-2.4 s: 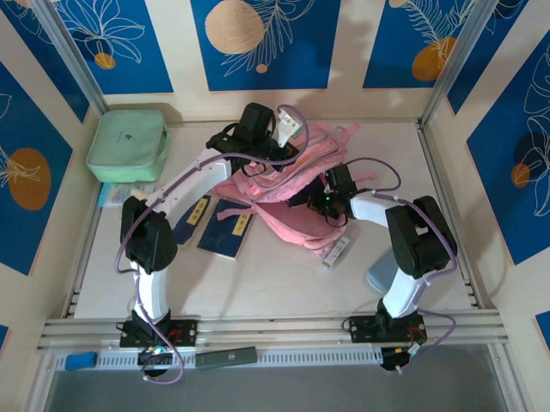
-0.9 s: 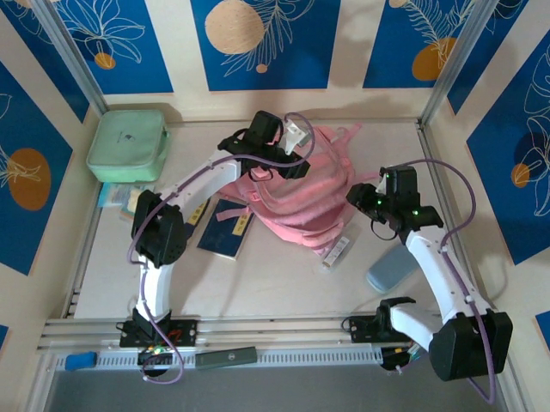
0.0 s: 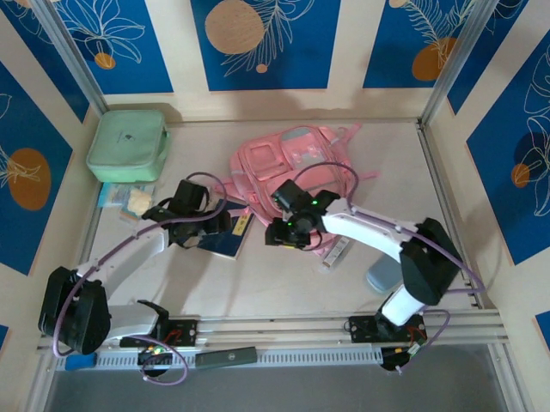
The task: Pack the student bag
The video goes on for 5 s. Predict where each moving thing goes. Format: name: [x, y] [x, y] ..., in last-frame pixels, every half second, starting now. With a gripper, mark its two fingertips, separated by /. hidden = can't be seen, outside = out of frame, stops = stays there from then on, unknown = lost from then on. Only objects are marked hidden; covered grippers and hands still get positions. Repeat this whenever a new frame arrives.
blue notebook with yellow label: [226, 228] [227, 229] [235, 235] [234, 235] [233, 235] [231, 239] [233, 248] [239, 230] [256, 201] [258, 198] [260, 194]
robot's left gripper: [205, 223]/[226, 221] [203, 234]/[223, 229] [214, 250]/[231, 245] [213, 253]/[227, 249] [213, 254]/[225, 250] [213, 254]/[224, 250] [196, 255]/[216, 248] [202, 235]/[222, 229] [234, 216]/[244, 210] [248, 207]/[249, 206] [253, 199]/[254, 198]
robot's right gripper: [272, 243]/[286, 244] [254, 243]/[268, 245] [250, 237]/[263, 239] [247, 241]/[261, 243] [244, 241]/[256, 241] [252, 241]/[252, 241] [246, 256]/[246, 256] [262, 231]/[262, 231] [275, 209]/[275, 209] [278, 213]/[278, 213] [273, 212]/[288, 221]

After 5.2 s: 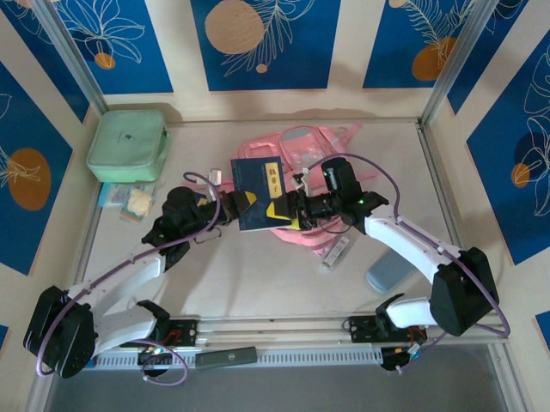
blue notebook with yellow label: [261, 193] [298, 190] [335, 187] [363, 187] [370, 190] [369, 192] [343, 197] [316, 201] [302, 199] [296, 193] [295, 189]
robot's left gripper: [254, 198]/[255, 197] [253, 198]/[254, 197] [263, 197]/[274, 201] [295, 195]/[308, 209] [307, 199]/[316, 213] [308, 201]/[308, 202] [294, 169]/[295, 169] [292, 160]/[292, 161] stops
robot's right gripper: [269, 213]/[278, 221] [279, 213]/[280, 213] [332, 199]/[333, 200] [369, 204]/[370, 206] [372, 207]/[372, 208] [371, 209]/[372, 210] [356, 222]/[357, 223] [325, 223]/[326, 224] [308, 206]/[313, 209] [317, 213]/[324, 217] [312, 215]/[312, 215]

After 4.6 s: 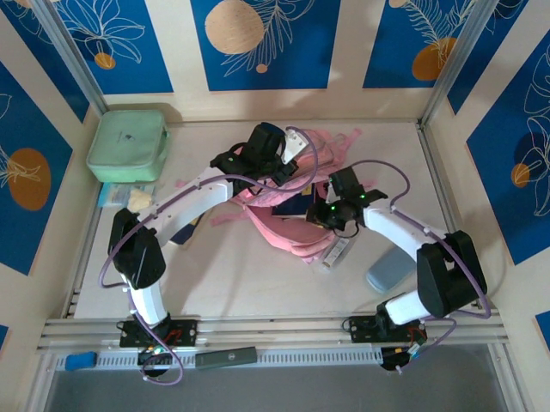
navy notebook with yellow label: [182, 216] [182, 216] [182, 216] [182, 216] [182, 216] [182, 216] [179, 226] [173, 249] [167, 257] [162, 266] [162, 266]
robot's left gripper: [290, 159]/[291, 160] [290, 159]/[290, 159] [289, 160]/[289, 161] [275, 197]/[285, 204] [191, 209]/[213, 208] [166, 207]/[191, 201] [177, 195]/[201, 190] [163, 230]/[188, 221] [146, 247]/[175, 235] [130, 259]/[155, 237] [141, 280]/[161, 254]
robot's right gripper: [311, 219]/[315, 221] [315, 212]/[315, 213] [330, 207]/[331, 208] [334, 218]/[339, 219] [274, 236]/[283, 236] [260, 233]/[273, 232] [266, 224]/[280, 225] [267, 225]/[281, 226] [268, 234]/[281, 234] [263, 236]/[276, 236] [257, 246]/[269, 246]

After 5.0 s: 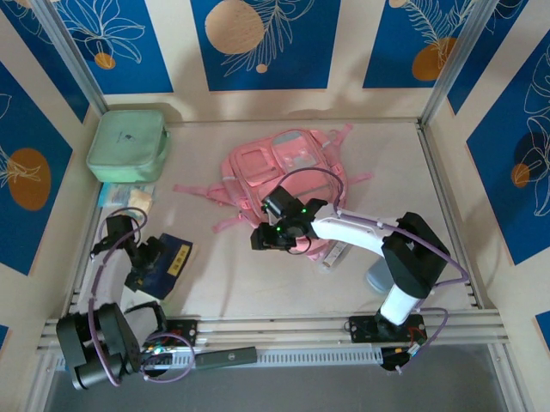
navy notebook with yellow label: [162, 266] [170, 264] [176, 262] [182, 261] [193, 258] [202, 255] [201, 256] [199, 257] [199, 257] [199, 256] [202, 249]
robot's left gripper: [141, 280]/[161, 254] [159, 284]/[177, 258] [173, 265]/[197, 242] [158, 273]/[181, 251] [184, 269]/[206, 248] [180, 277]/[200, 259] [182, 278]/[199, 264] [182, 278]/[197, 267] [182, 278]/[197, 267] [182, 278]/[197, 266] [178, 269]/[198, 253]
robot's right gripper: [257, 246]/[269, 246] [250, 247]/[262, 247] [247, 238]/[258, 239] [246, 241]/[258, 242] [249, 239]/[261, 240] [224, 250]/[238, 249] [219, 254]/[232, 252] [216, 257]/[225, 255] [219, 257]/[224, 256] [218, 256]/[221, 256] [211, 250]/[211, 250]

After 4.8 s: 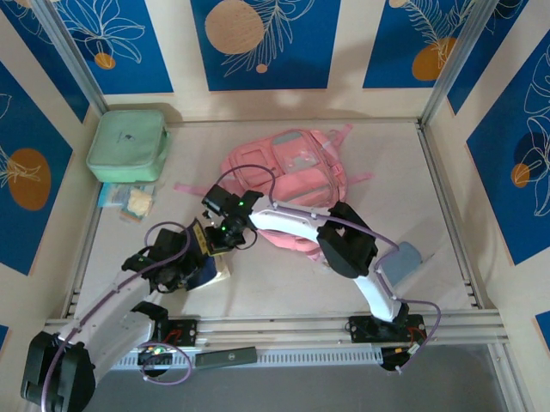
navy notebook with yellow label: [198, 256] [207, 238] [231, 209] [254, 181] [258, 190] [262, 199] [266, 209] [270, 193] [275, 177] [278, 164] [281, 161]
robot's left gripper: [182, 278]/[199, 264] [163, 243]/[188, 225] [192, 207]/[212, 194] [229, 197]/[242, 183] [239, 187]/[245, 176] [249, 195]/[254, 188] [252, 203]/[254, 201] [252, 194]/[252, 194] [254, 169]/[255, 169] [262, 154]/[262, 153] [261, 152]/[261, 151]
robot's right gripper: [214, 253]/[214, 253] [218, 236]/[218, 236] [259, 190]/[259, 190] [271, 180]/[271, 180] [276, 190]/[276, 190] [277, 192]/[277, 192] [278, 194]/[278, 194] [280, 196]/[283, 198] [290, 189]/[301, 202] [277, 177]/[285, 193] [278, 172]/[283, 190]

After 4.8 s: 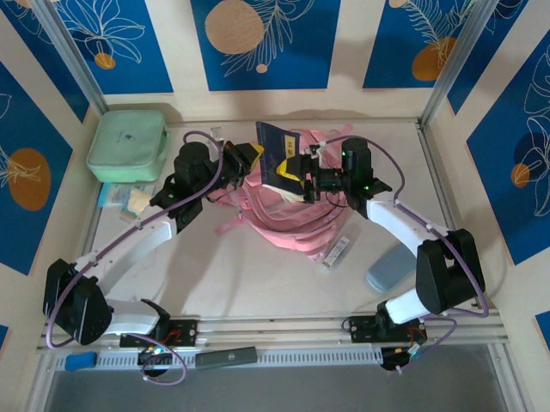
pink backpack: [286, 188] [286, 188] [286, 188] [286, 188] [286, 188] [285, 187] [282, 185] [280, 183] [275, 188] [270, 193] [269, 193]
navy notebook with yellow label: [280, 161] [282, 160] [280, 163] [279, 167] [318, 164] [350, 165] [356, 173] [361, 181] [328, 197] [289, 208] [275, 197]
robot's left gripper: [261, 150]/[261, 150] [256, 155]/[256, 155] [254, 162]/[255, 161] [255, 164]/[255, 163] [251, 178]/[263, 170] [291, 203]/[307, 216] [298, 198]/[312, 215] [300, 200]/[300, 200] [274, 162]/[275, 163] [266, 163]/[267, 163] [263, 163]/[264, 164]
robot's right gripper: [277, 172]/[283, 189] [286, 166]/[289, 183] [295, 166]/[296, 184] [293, 180]/[295, 186] [314, 177]/[315, 178] [373, 187]/[373, 189] [379, 192]/[379, 194] [375, 194]/[375, 196] [352, 209]/[352, 210] [296, 214]/[297, 215] [288, 201]/[297, 207]

